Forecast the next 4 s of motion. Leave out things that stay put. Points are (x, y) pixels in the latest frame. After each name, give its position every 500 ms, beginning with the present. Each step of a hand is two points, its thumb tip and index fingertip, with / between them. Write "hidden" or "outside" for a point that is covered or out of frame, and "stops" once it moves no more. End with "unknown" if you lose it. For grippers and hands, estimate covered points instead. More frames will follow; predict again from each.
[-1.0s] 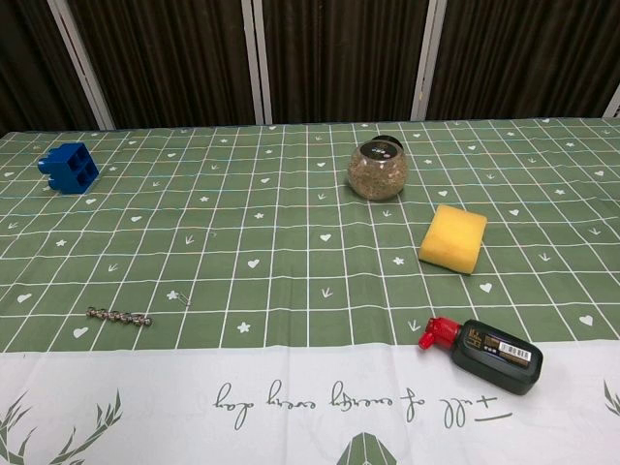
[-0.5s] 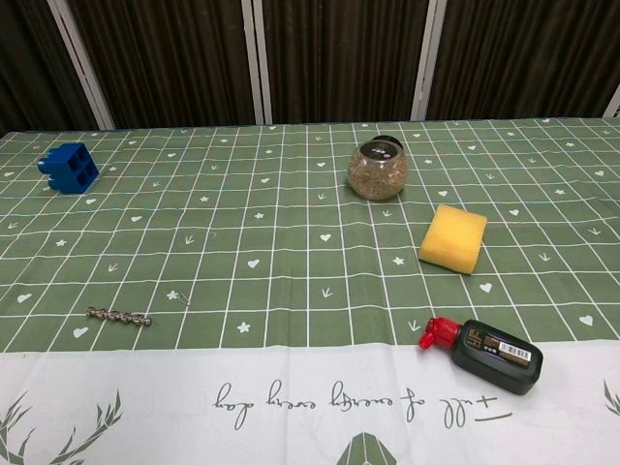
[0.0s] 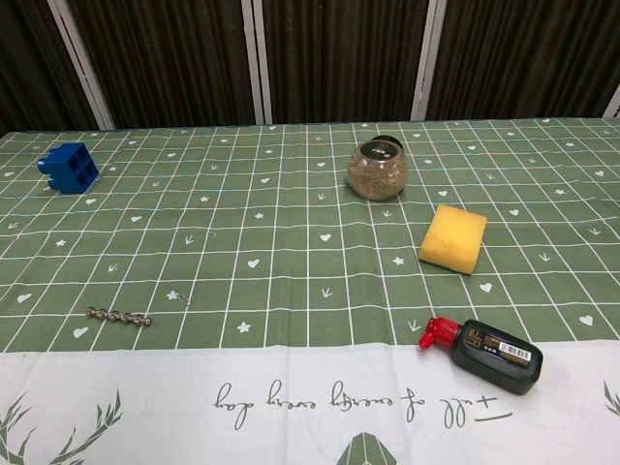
chain of metal magnetic balls: (119, 317) (119, 317) (119, 317) (119, 317) (119, 317) (120, 317) (126, 314) (139, 288) (158, 265)
silver robot hand: outside outside (108, 308)/(117, 293) (120, 313)/(127, 301) (140, 319)/(141, 310) (149, 325)/(150, 315) (153, 323)/(153, 314) (156, 278)/(156, 271) (162, 249)/(163, 243)

